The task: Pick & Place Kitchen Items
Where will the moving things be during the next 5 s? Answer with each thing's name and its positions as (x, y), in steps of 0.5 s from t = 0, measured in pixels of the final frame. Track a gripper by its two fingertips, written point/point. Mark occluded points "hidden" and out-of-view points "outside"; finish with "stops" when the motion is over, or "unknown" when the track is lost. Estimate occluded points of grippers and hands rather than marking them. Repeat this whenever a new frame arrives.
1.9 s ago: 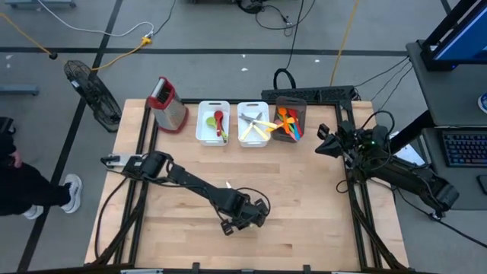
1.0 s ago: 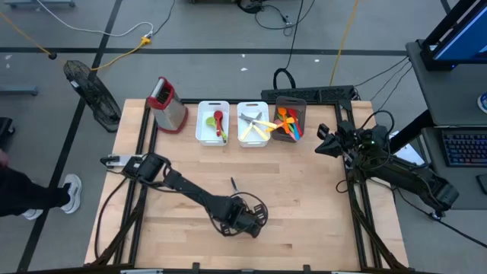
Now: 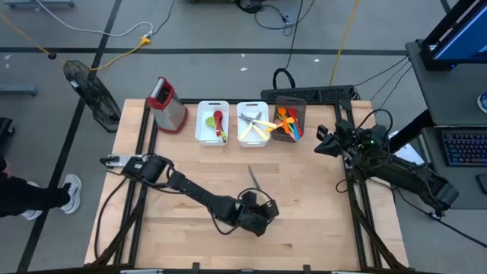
knife with pale yellow handle: (258, 186) (288, 171) (298, 145) (279, 133) (253, 125) stops
robot's left gripper: (272, 213)/(274, 212) (299, 195)/(301, 194) (310, 166)/(311, 165) (292, 153)/(294, 153) (255, 137)/(257, 136) (256, 147)/(259, 146) (261, 137)/(263, 135) (259, 137)/(263, 134) (262, 135)/(269, 129) (275, 127)/(280, 123) (270, 128)/(274, 130)

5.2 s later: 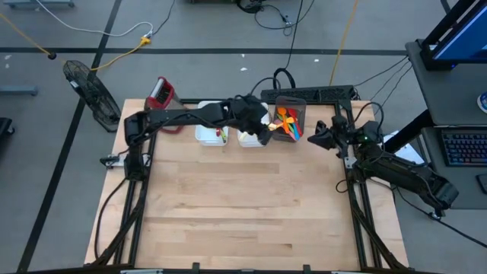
robot's left gripper: (271, 129)/(274, 132) (262, 133)/(264, 137) (252, 138)/(255, 141) (250, 133)/(253, 137) (242, 133)/(245, 137) (209, 139)/(209, 143) (197, 139)/(198, 142) (195, 142)/(196, 146) (197, 145)/(198, 149) (188, 148)/(188, 152) (191, 152)/(191, 157)
robot's right gripper: (308, 140)/(308, 140) (307, 134)/(307, 133) (302, 124)/(302, 124) (309, 114)/(309, 114) (307, 122)/(307, 121) (310, 122)/(310, 122) (303, 125)/(303, 125) (311, 128)/(311, 128) (312, 137)/(312, 137) (321, 136)/(321, 136) (313, 137)/(313, 137)

